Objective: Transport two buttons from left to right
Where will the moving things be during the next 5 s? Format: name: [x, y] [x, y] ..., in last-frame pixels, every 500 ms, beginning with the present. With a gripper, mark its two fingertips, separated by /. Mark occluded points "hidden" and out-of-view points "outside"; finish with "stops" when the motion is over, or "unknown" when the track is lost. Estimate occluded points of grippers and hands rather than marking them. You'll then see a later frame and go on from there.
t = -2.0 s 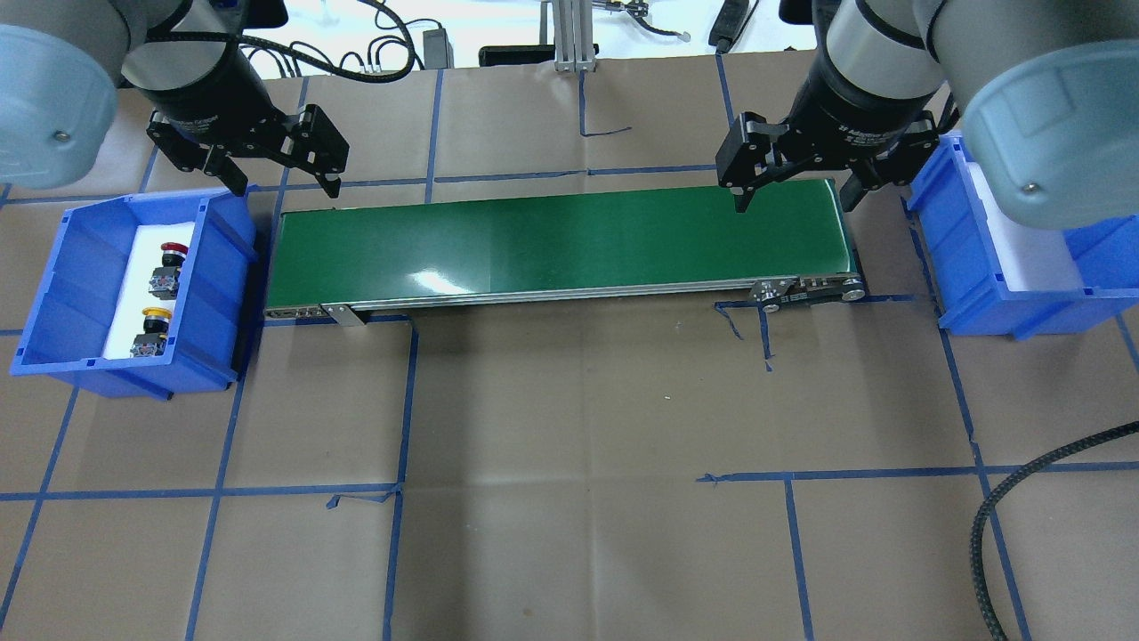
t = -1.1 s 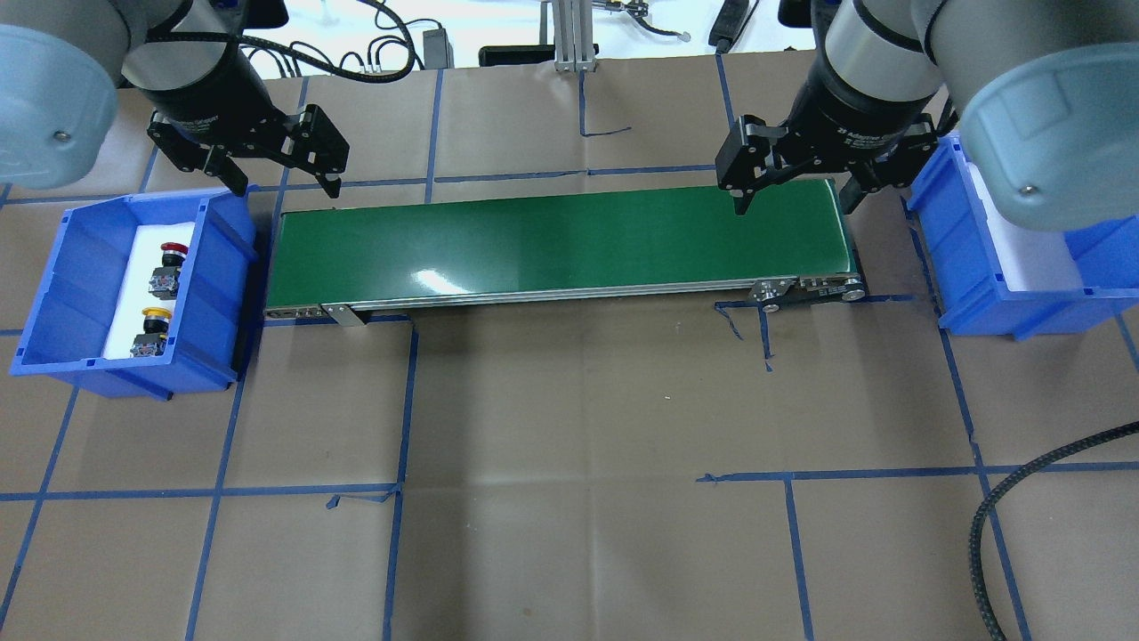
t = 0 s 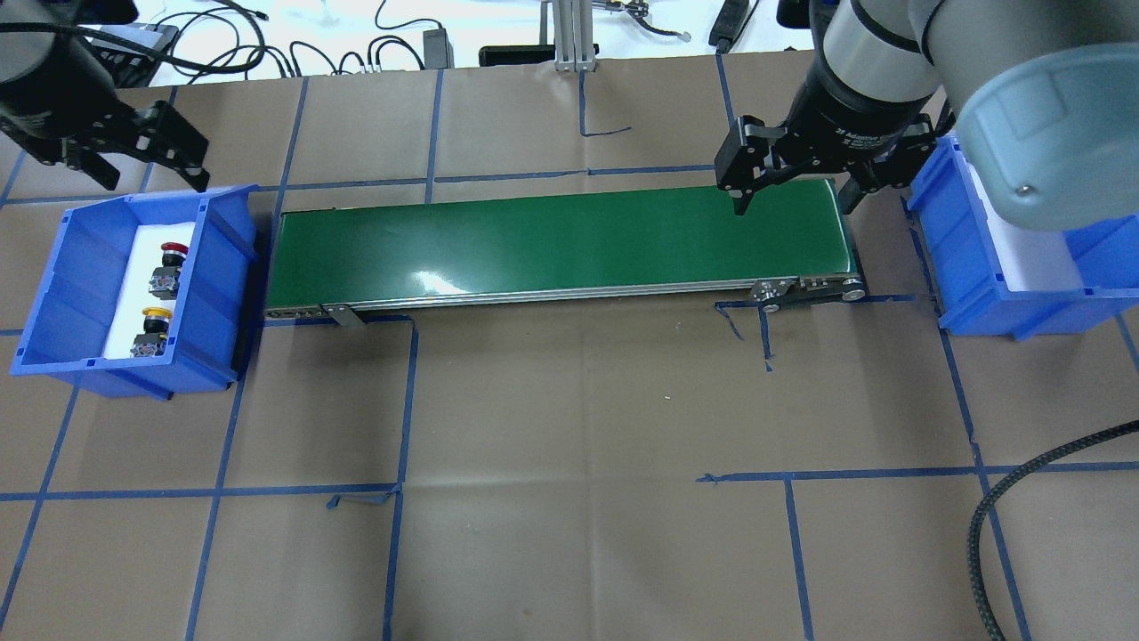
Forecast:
yellow push button: [151, 333] [151, 333] [151, 333] [151, 333] [151, 333] [151, 333] [151, 333] [149, 331] [143, 325] [114, 295] [59, 252]
robot's left gripper: [112, 182]/[197, 184] outside/[39, 232] outside/[52, 280] [29, 324]/[99, 322] [78, 327]/[140, 325] [105, 330]/[164, 330] [122, 344]/[180, 343] [118, 353]/[169, 352] [129, 346]/[156, 345] [100, 314]/[128, 313] [42, 276]/[72, 275]

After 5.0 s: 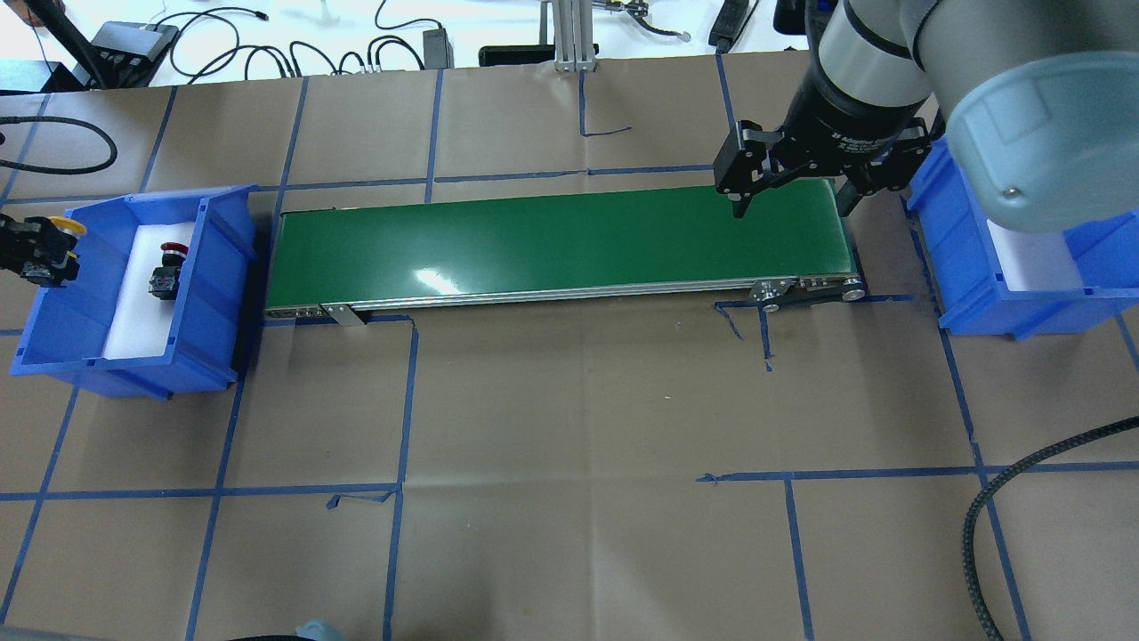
yellow push button: [55, 249] [119, 204] [199, 178] [301, 199] [335, 227] [342, 239] [359, 243] [376, 246] [391, 244] [407, 244] [421, 242]
robot's left gripper: [40, 272]/[71, 271] [75, 214]/[107, 213] [184, 195]/[216, 193] [291, 220]/[321, 217] [326, 249]/[354, 246] [327, 262]/[355, 258] [295, 241]/[357, 231] [242, 182]/[314, 170] [195, 158]/[272, 148] [86, 175]/[161, 170] [51, 206]/[121, 202]

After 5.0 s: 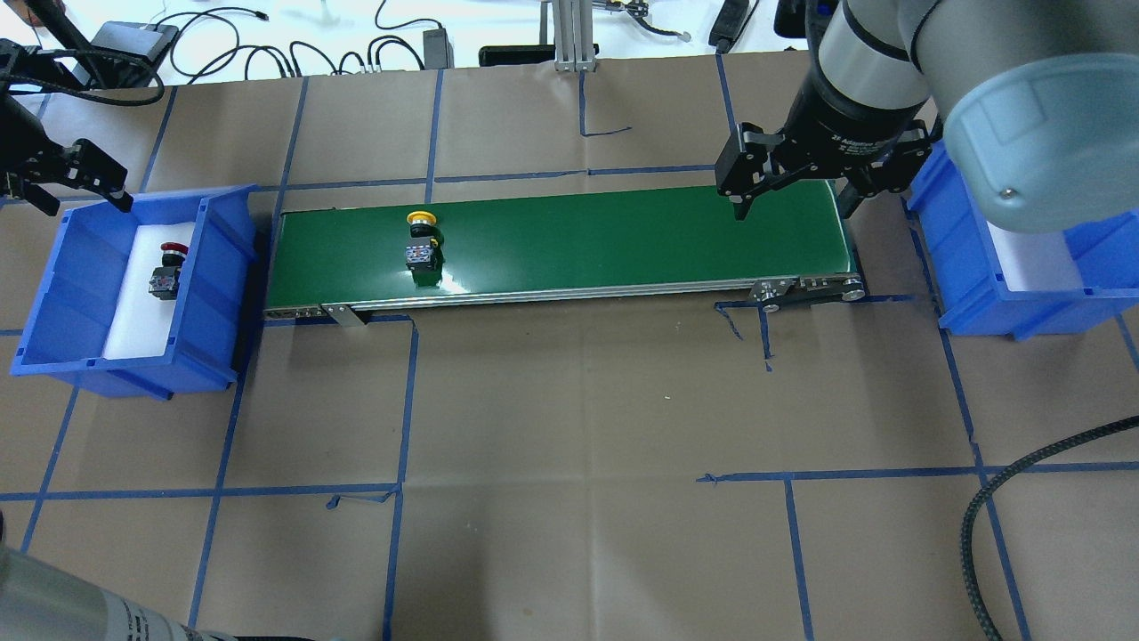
yellow push button: [422, 242] [437, 241] [453, 240] [467, 240] [481, 238] [496, 237] [510, 236] [524, 235] [539, 234] [552, 233] [566, 232]
red push button: [167, 271] [167, 271] [167, 271] [167, 271] [157, 264] [129, 245] [127, 235] [125, 226] [171, 214] [248, 208] [273, 223]
robot's left gripper: [53, 207]/[122, 204] [92, 233]/[155, 231] [127, 257]/[186, 255] [139, 266]/[194, 264] [154, 267]/[186, 266] [123, 242]/[150, 241] [67, 221]/[98, 219] [77, 223]/[109, 220] [165, 210]/[196, 207] [241, 207]/[272, 204] [263, 225]/[293, 222]

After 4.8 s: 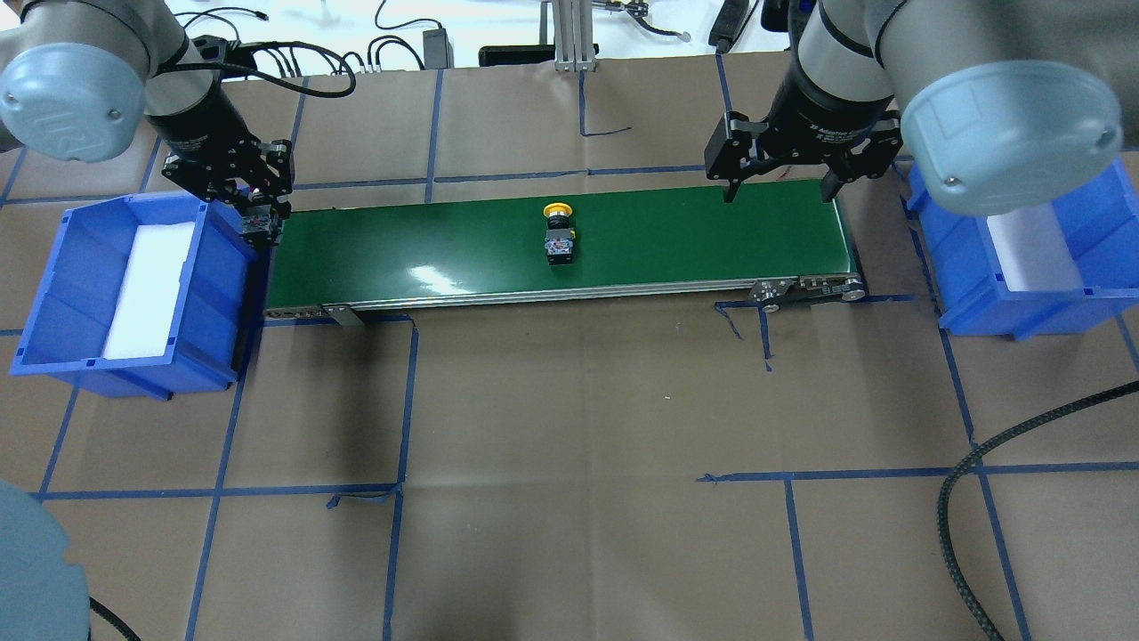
yellow push button: [559, 233] [573, 232] [587, 231] [601, 230] [615, 230] [630, 229] [646, 227] [662, 226] [678, 225] [694, 223] [714, 216]
red push button: [262, 214] [284, 233] [303, 243] [320, 251] [336, 251] [351, 250] [366, 248] [381, 247] [396, 247] [413, 245] [430, 244]
robot's left gripper: [252, 215]/[283, 212] [276, 235]/[305, 233] [297, 249]/[324, 248] [290, 236]/[335, 234] [256, 200]/[323, 197] [249, 190]/[326, 186] [241, 224]/[326, 220] [243, 234]/[328, 228] [241, 218]/[327, 211] [256, 211]/[342, 207] [257, 214]/[343, 211]
robot's right gripper: [731, 193]/[821, 194] [732, 195]/[821, 195] [733, 195]/[822, 195] [735, 198]/[823, 197] [737, 201]/[825, 201] [728, 209]/[813, 209] [711, 208]/[788, 210] [686, 202]/[755, 206] [666, 195]/[731, 203] [666, 214]/[727, 219] [682, 233]/[728, 236]

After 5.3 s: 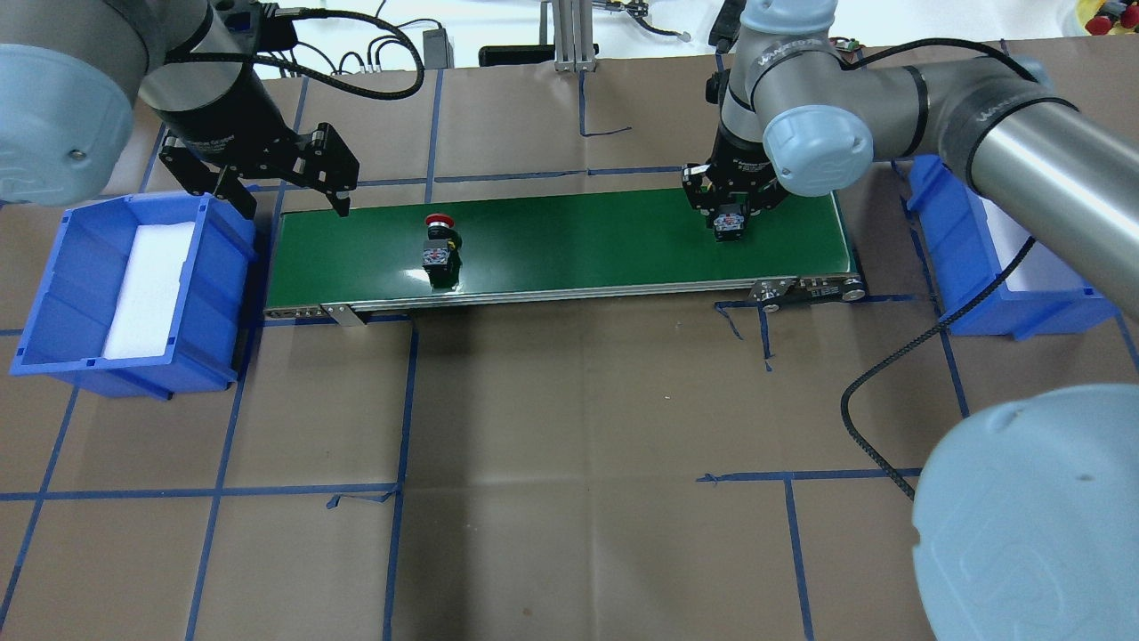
yellow push button: [728, 208] [855, 156] [1046, 143] [1044, 195] [1038, 229] [1030, 252] [1022, 266] stops
red push button: [440, 244] [455, 242] [470, 242] [486, 241] [502, 240] [517, 239] [534, 237] [551, 236] [568, 234] [585, 233] [603, 233]
robot's right gripper: [712, 222]/[740, 223] [836, 158]/[868, 160] [1023, 151]/[1057, 149] [1032, 207]/[1062, 203] [1025, 258]/[1053, 255] [1017, 278]/[1046, 275] [1010, 288]/[1038, 285] [1003, 277]/[1054, 272] [1015, 245]/[1077, 238] [1049, 147]/[1126, 134] [988, 112]/[1071, 112]

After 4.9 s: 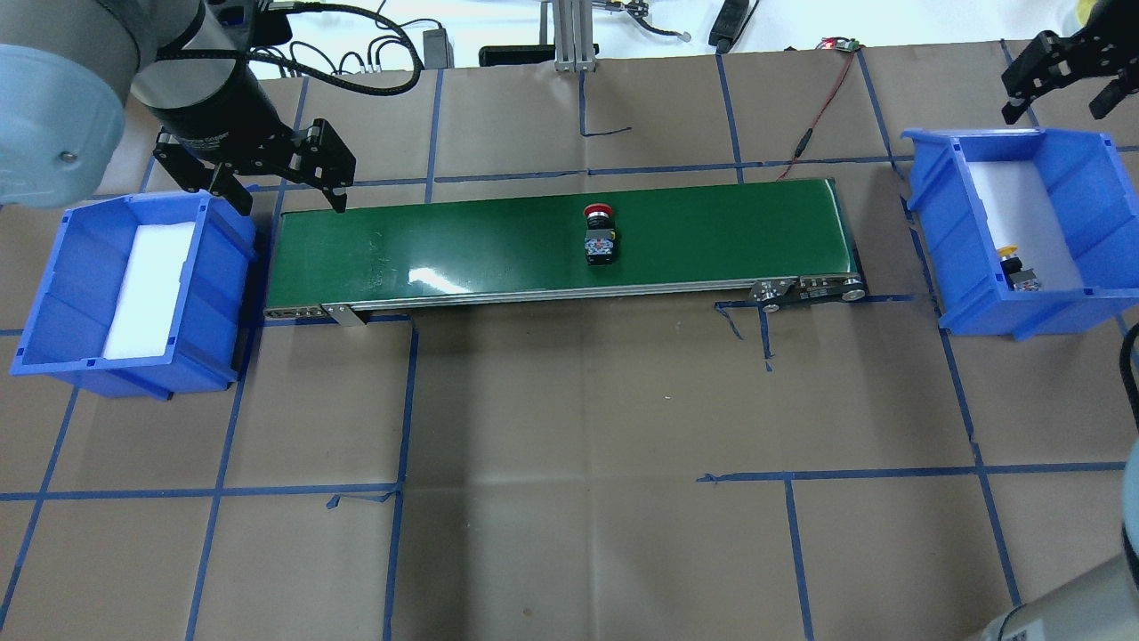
red push button: [600, 233] [617, 231] [633, 230] [651, 229] [669, 228] [685, 226] [702, 226] [717, 224] [735, 224] [755, 223] [789, 205]
robot's right gripper: [1011, 116]/[1093, 112] [886, 116]/[976, 118] [830, 154]/[917, 157] [805, 175]/[886, 181] [778, 183]/[853, 192] [763, 193]/[835, 202] [726, 205]/[796, 213] [706, 213]/[772, 220] [703, 221]/[765, 228] [730, 228]/[769, 230] [770, 215]/[799, 213]

